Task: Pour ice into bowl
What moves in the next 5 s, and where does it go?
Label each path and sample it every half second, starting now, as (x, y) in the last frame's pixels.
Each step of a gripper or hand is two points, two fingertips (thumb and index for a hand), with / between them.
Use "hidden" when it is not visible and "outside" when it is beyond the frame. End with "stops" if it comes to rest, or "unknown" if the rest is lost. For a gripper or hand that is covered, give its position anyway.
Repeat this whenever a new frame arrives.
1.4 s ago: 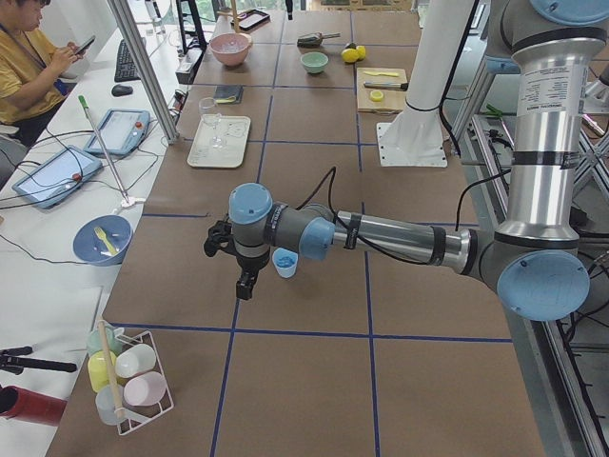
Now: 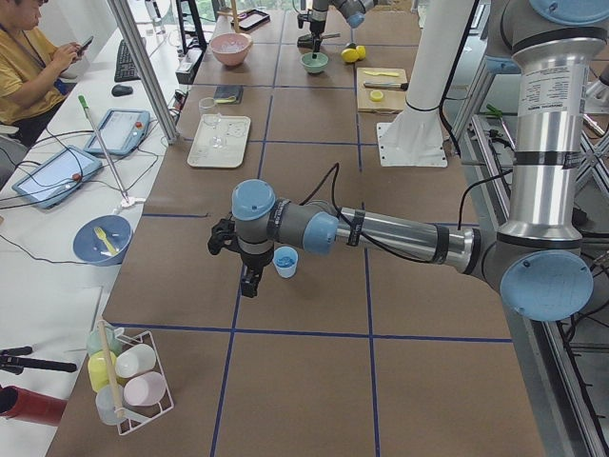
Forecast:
green bowl: (314, 63) (307, 67) (301, 70) (295, 81) (294, 114) (293, 140) (298, 151) stops
hand on the left: (72, 46)/(81, 49) (83, 57)/(93, 58) (94, 68)/(105, 67) (105, 78)/(116, 76) (115, 81)/(126, 82) (122, 83)/(133, 87) stops
robot's left gripper: (253, 294)/(265, 265) (252, 290)/(265, 261) (251, 285)/(264, 257) (250, 276)/(264, 248) (248, 271)/(263, 244) (247, 269)/(263, 242) (251, 271)/(265, 244) (263, 273)/(279, 248) (283, 276)/(294, 248) (284, 273)/(289, 245) (294, 265)/(295, 238)
robot's right gripper: (315, 59)/(313, 50) (315, 61)/(315, 56) (313, 61)/(312, 60) (296, 77)/(297, 77) (296, 113)/(296, 112) (303, 139)/(303, 139) (306, 148)/(308, 146) (289, 122)/(299, 117) (279, 97)/(291, 94) (277, 94)/(289, 91) (276, 92)/(288, 89)

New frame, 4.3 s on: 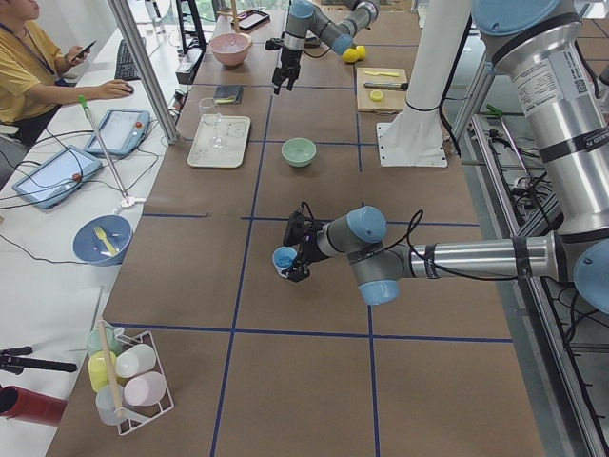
light blue cup: (285, 262) (285, 262) (285, 262) (285, 262) (285, 262) (285, 262) (285, 262) (284, 261) (284, 261) (279, 243) (271, 217)
hand on the right: (81, 47)/(88, 53) (85, 49)/(92, 55) (88, 50)/(95, 57) (92, 52)/(98, 59) (94, 54)/(99, 61) stops
robot's left gripper: (283, 273)/(291, 245) (287, 268)/(290, 240) (300, 269)/(300, 243) (301, 274)/(301, 249) (300, 279)/(300, 256) (298, 282)/(299, 259) (291, 282)/(291, 258) (287, 280)/(287, 256) (281, 277)/(281, 254) (278, 278)/(278, 257) (265, 249)/(267, 234)

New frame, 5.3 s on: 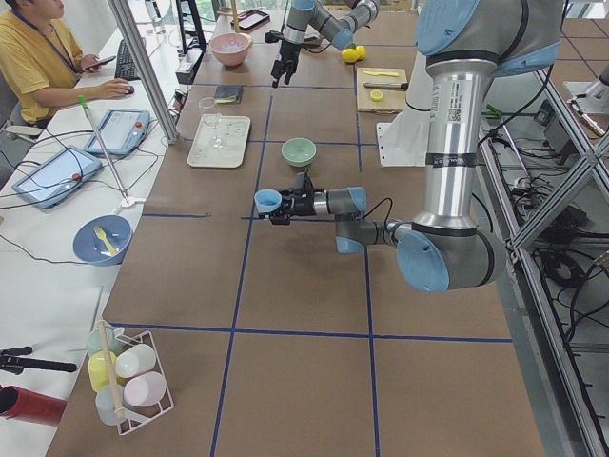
light blue cup: (267, 203) (275, 182) (282, 161) (286, 149) (290, 149) (293, 150) (295, 148) (295, 144) (296, 140) (296, 143) (297, 158)
hand on the left: (121, 83)/(132, 87) (112, 70)/(122, 73) (103, 58)/(112, 59) (100, 62)/(109, 65) (98, 61)/(107, 64) (96, 60)/(104, 63) (94, 59)/(103, 61) stops
robot's left gripper: (259, 216)/(263, 203) (259, 176)/(265, 165) (271, 160)/(278, 153) (275, 151)/(282, 151) (278, 146)/(285, 153) (282, 145)/(288, 158) (288, 140)/(294, 156) (289, 139)/(294, 155) (288, 135)/(293, 152) (285, 136)/(292, 148) (286, 158)/(292, 156)
robot's right gripper: (276, 88)/(287, 85) (279, 80)/(288, 76) (278, 76)/(286, 70) (276, 73)/(283, 67) (275, 69)/(280, 61) stops

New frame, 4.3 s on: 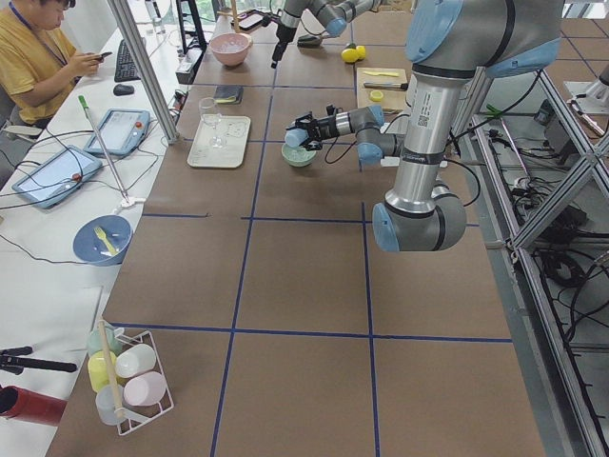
light blue cup: (296, 137) (296, 152) (297, 168) (296, 200) (295, 224) (295, 238) (294, 252) (294, 259) stops
robot's left gripper: (286, 130)/(292, 145) (286, 148)/(292, 152) (285, 176)/(291, 168) (285, 209)/(289, 197) (287, 252)/(289, 238) (286, 265)/(287, 250) (286, 269)/(286, 252) (287, 274)/(287, 256) (289, 276)/(289, 253) (296, 277)/(297, 254) (309, 273)/(312, 251)

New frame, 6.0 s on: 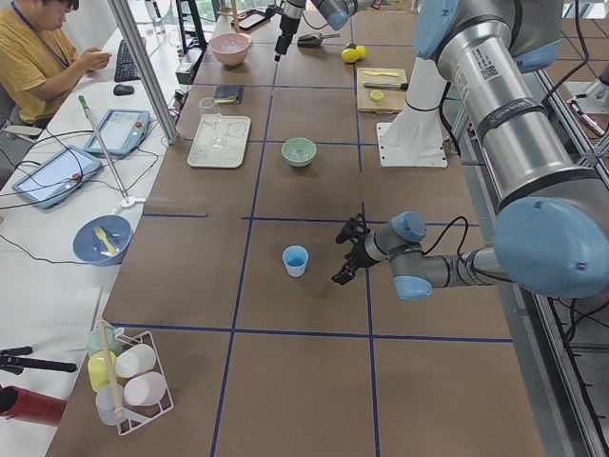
green bowl: (299, 152) (299, 152) (299, 152) (299, 152) (299, 152) (296, 146) (294, 141) (294, 117) (297, 81) (301, 57) (306, 56)
hand on the left: (99, 51)/(109, 54) (99, 51)/(109, 54) (99, 51)/(109, 54) (99, 51)/(109, 54) (99, 51)/(109, 54) (99, 51)/(109, 54) (98, 51)/(109, 53) (89, 52)/(101, 57) (75, 55)/(88, 62) (56, 65)/(66, 74) (34, 85)/(36, 96)
hand on the right: (95, 49)/(103, 58) (95, 49)/(103, 58) (95, 49)/(103, 58) (95, 49)/(103, 58) (95, 49)/(103, 58) (95, 49)/(103, 58) (95, 49)/(103, 58) (89, 52)/(97, 61) (79, 56)/(88, 65) (66, 66)/(74, 75) (52, 79)/(59, 88)
robot's left gripper: (333, 279)/(345, 260) (299, 300)/(319, 285) (238, 314)/(265, 298) (243, 311)/(264, 287) (247, 311)/(268, 286) (246, 310)/(268, 286) (246, 310)/(268, 286) (245, 308)/(267, 284) (243, 304)/(266, 281) stops
robot's right gripper: (278, 62)/(284, 56) (277, 54)/(283, 48) (292, 79)/(298, 73) (304, 118)/(310, 111) (301, 136)/(308, 128) (299, 147)/(304, 138) (301, 144)/(302, 144) (296, 113)/(297, 113) (296, 75)/(296, 75) (306, 51)/(306, 50) (309, 53)/(310, 53)

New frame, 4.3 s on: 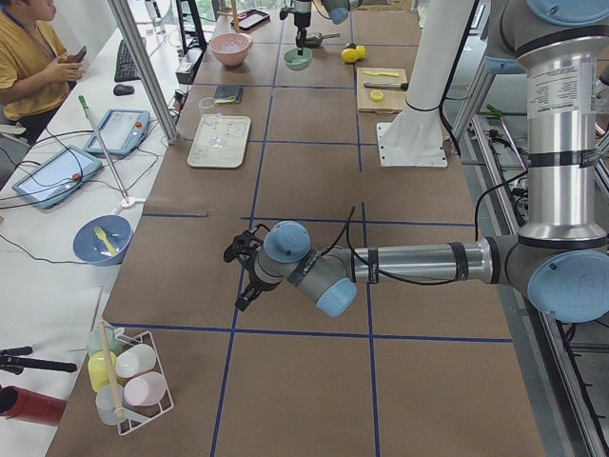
green bowl: (298, 59) (305, 55) (306, 61) (307, 67) stops
hand on the left: (67, 57)/(81, 65) (41, 78)/(44, 89) (25, 96)/(28, 107) (13, 109)/(15, 119) (5, 106)/(5, 116) (5, 101)/(5, 111) (11, 95)/(13, 105) (13, 99)/(18, 109) (15, 105)/(23, 114) (17, 107)/(26, 117) (17, 108)/(27, 118)
hand on the right: (73, 58)/(83, 68) (54, 77)/(61, 86) outside outside outside outside outside outside (8, 94)/(9, 103) (18, 96)/(21, 106) (34, 99)/(39, 112)
robot's left gripper: (243, 303)/(265, 280) (244, 304)/(265, 280) (244, 304)/(265, 280) (244, 304)/(265, 279) (244, 303)/(265, 279) (244, 303)/(265, 279) (240, 300)/(262, 276) (229, 302)/(249, 276) (216, 305)/(235, 274) (236, 320)/(253, 288) (241, 324)/(258, 292)
robot's right gripper: (301, 57)/(301, 57) (309, 50)/(309, 50) (309, 58)/(309, 57) (310, 63)/(310, 63) (311, 65)/(312, 64) (311, 58)/(314, 53) (308, 33)/(310, 28) (304, 10)/(303, 3) (301, 2)/outside (301, 5)/outside (301, 7)/(297, 0)

